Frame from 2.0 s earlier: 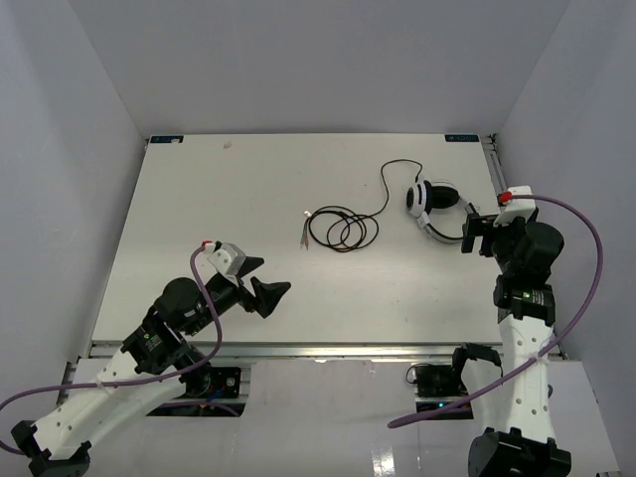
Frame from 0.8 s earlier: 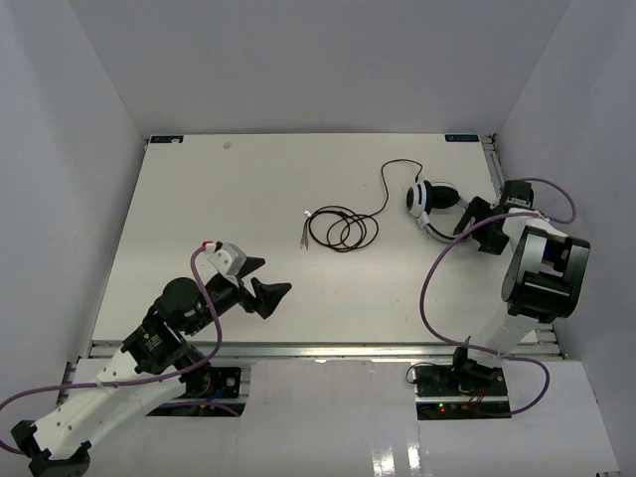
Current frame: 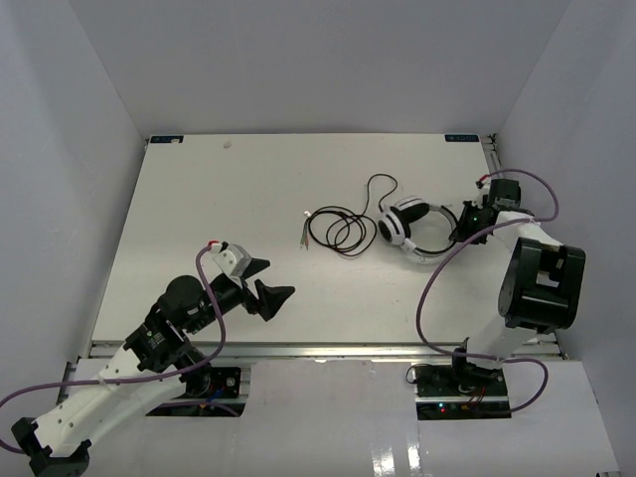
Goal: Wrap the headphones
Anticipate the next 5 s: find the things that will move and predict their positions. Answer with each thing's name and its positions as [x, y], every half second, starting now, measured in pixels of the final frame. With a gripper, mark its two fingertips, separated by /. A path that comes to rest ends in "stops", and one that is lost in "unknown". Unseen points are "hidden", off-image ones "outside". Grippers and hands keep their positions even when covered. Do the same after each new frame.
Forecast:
white and black headphones: [416, 228] [391, 281] [389, 266] [396, 216] [403, 194] [398, 191] [395, 197] [393, 193] [400, 167] [396, 172] [396, 169]
black headphone cable: [347, 223] [336, 246] [337, 255] [335, 249] [338, 243] [340, 233] [342, 231] [345, 234] [347, 236] [357, 229] [360, 227]
robot's left gripper: [271, 262]/[294, 286] [291, 271]/[305, 307] [328, 286]/[330, 323] [321, 292]/[326, 316] [326, 300]/[326, 300] [342, 266]/[342, 266] [360, 257]/[360, 257] [399, 260]/[399, 260] [380, 298]/[380, 298] [363, 278]/[369, 286] [364, 271]/[375, 293]
robot's right gripper: [450, 237]/[451, 238] [407, 253]/[408, 252] [409, 213]/[410, 212] [428, 177]/[430, 175] [443, 163]/[444, 162] [429, 180]/[431, 180] [450, 196]/[452, 196] [438, 188]/[440, 188] [449, 164]/[451, 164] [435, 173]/[436, 174] [424, 176]/[425, 176]

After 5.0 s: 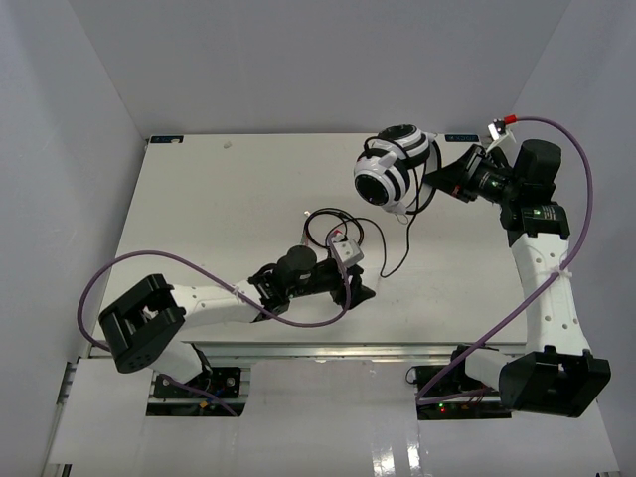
white and black headphones: [396, 169] [396, 166] [396, 165] [397, 172] [396, 187] [396, 239] [394, 275] [387, 242] [381, 211] [378, 173] [393, 157]
black headphone cable: [360, 227] [358, 226] [358, 226] [360, 228] [357, 225] [352, 232] [348, 239] [350, 241] [349, 233] [358, 225] [357, 219]
robot's left gripper: [364, 271]/[375, 293] [384, 267]/[395, 297] [394, 278]/[394, 278] [385, 285]/[385, 285] [359, 276]/[359, 276] [334, 244]/[334, 244] [351, 236]/[351, 236] [360, 256]/[360, 256] [390, 262]/[392, 264] [380, 252]/[394, 273] [358, 247]/[376, 273]
robot's right gripper: [424, 176]/[425, 176] [427, 173]/[427, 173] [427, 173]/[427, 173] [428, 171]/[429, 171] [427, 174]/[428, 174] [428, 197]/[429, 196] [420, 235]/[421, 233] [420, 204]/[421, 202] [420, 181]/[422, 180] [424, 162]/[426, 162] [435, 151]/[437, 151]

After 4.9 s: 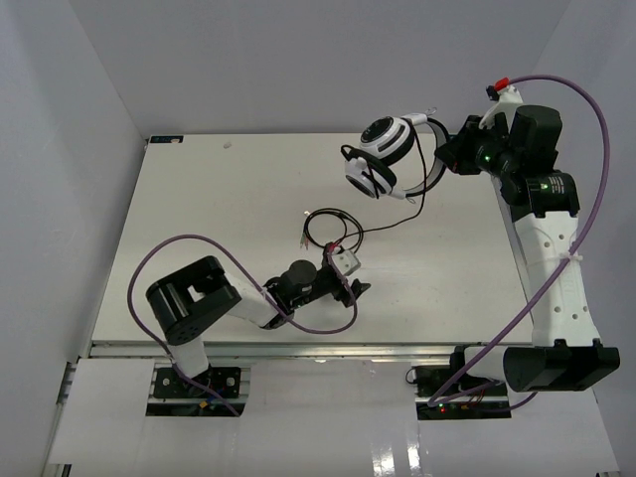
white and black headphones: [394, 156] [392, 163] [397, 179] [399, 178] [403, 194] [402, 232] [393, 243] [384, 216] [377, 200] [388, 174] [401, 163]
black headphone cable: [357, 219] [357, 219] [358, 219] [364, 226] [361, 231] [353, 233] [349, 234] [348, 232] [350, 232] [355, 235] [358, 238]
robot's left gripper: [354, 258]/[371, 283] [359, 223]/[377, 246] [359, 237]/[359, 237] [366, 270]/[366, 270] [341, 254]/[341, 254] [333, 209]/[333, 209] [355, 202]/[355, 202] [377, 230]/[378, 230] [400, 237]/[408, 239] [399, 270]/[406, 281] [365, 275]/[365, 275]
robot's right gripper: [436, 150]/[438, 150] [432, 155]/[433, 154] [432, 161]/[433, 160] [437, 162]/[439, 162] [443, 166]/[445, 166] [438, 204]/[439, 203] [419, 210]/[421, 209] [423, 188]/[424, 187] [416, 183]/[418, 183] [416, 162]/[417, 161] [442, 148]/[444, 148]

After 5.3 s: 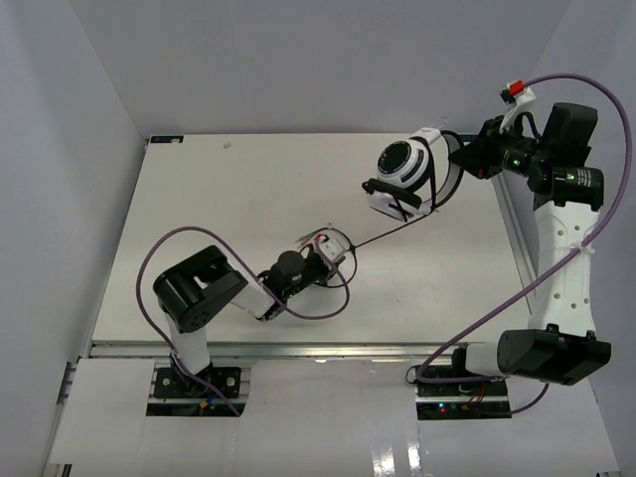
white and black headphones: [411, 175] [401, 211] [390, 235] [379, 204] [385, 189] [394, 172] [398, 189] [400, 244] [401, 277] [391, 229] [392, 185]
black headphone cable: [359, 241] [348, 249] [345, 247] [340, 244] [350, 247] [359, 244] [356, 251] [348, 263] [352, 250] [354, 245] [374, 239]
robot's left gripper: [343, 255]/[343, 255] [341, 202]/[341, 202] [354, 224]/[354, 224] [390, 225]/[393, 225] [390, 246]/[397, 247] [378, 286]/[385, 293] [368, 275]/[373, 279] [341, 246]/[343, 247] [344, 201]/[344, 201] [385, 237]/[385, 237] [406, 268]/[411, 273]
robot's right gripper: [448, 155]/[450, 154] [403, 223]/[404, 222] [423, 194]/[424, 193] [415, 177]/[417, 177] [426, 169]/[427, 168] [444, 160]/[447, 160] [445, 154]/[447, 153] [422, 199]/[423, 198] [424, 235]/[425, 233] [426, 195]/[427, 194] [435, 153]/[437, 152]

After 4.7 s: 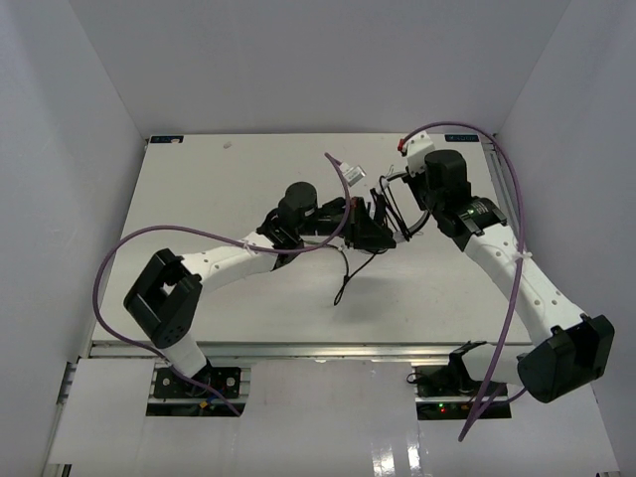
white and black headphones: [387, 215] [394, 171] [399, 165] [401, 176] [399, 182] [398, 186] [399, 191] [401, 213] [397, 228] [390, 216] [399, 193]
black headphone cable: [356, 248] [383, 234] [397, 224] [407, 228] [412, 235] [412, 237] [395, 242] [373, 247] [364, 252] [362, 250] [361, 230]
robot's left gripper: [396, 244]/[396, 244] [406, 278]/[412, 285] [382, 277]/[390, 284] [366, 256]/[380, 277] [392, 248]/[402, 277] [411, 261]/[415, 287] [391, 280]/[391, 280] [363, 252]/[363, 252] [352, 227]/[352, 227] [352, 243]/[352, 243] [345, 245]/[345, 245]
robot's right gripper: [424, 185]/[426, 184] [444, 147]/[446, 147] [445, 152]/[447, 152] [446, 159]/[448, 159] [440, 164]/[441, 164] [438, 166]/[439, 166] [440, 167]/[441, 167] [442, 175]/[444, 174] [428, 197]/[430, 195] [424, 188]/[426, 187] [440, 182]/[441, 182]

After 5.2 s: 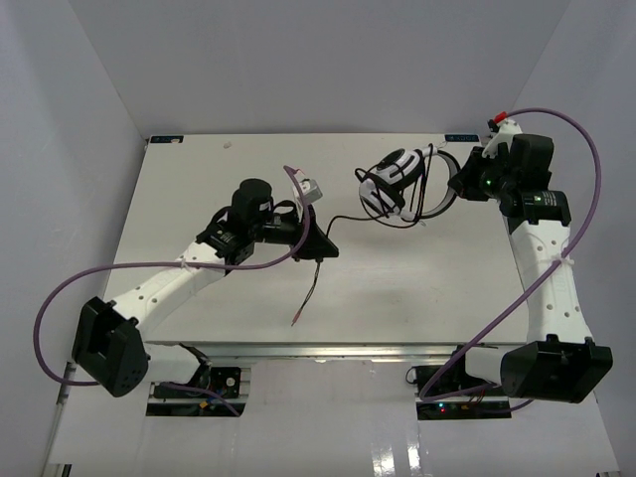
white and black headphones: [404, 184] [397, 201] [374, 225] [354, 241] [369, 190] [393, 146] [414, 143] [406, 197] [387, 247] [378, 267] [373, 249]
black headphone cable: [362, 221] [360, 234] [358, 231] [361, 212] [386, 225] [400, 236] [400, 226] [372, 236] [359, 248] [350, 260] [347, 252]
robot's left gripper: [338, 252]/[338, 252] [341, 220]/[341, 220] [360, 189]/[360, 189] [398, 151]/[398, 151] [427, 205]/[427, 205] [421, 296]/[421, 296] [376, 302]/[376, 302] [342, 255]/[342, 255] [332, 243]/[332, 243] [341, 249]/[341, 249] [353, 234]/[354, 232]
robot's right gripper: [449, 181]/[451, 181] [446, 194]/[447, 194] [407, 216]/[408, 215] [391, 223]/[393, 222] [401, 178]/[402, 177] [429, 151]/[431, 151] [447, 141]/[448, 141] [436, 170]/[437, 169] [413, 227]/[414, 225] [407, 224]/[408, 223] [396, 203]/[398, 202]

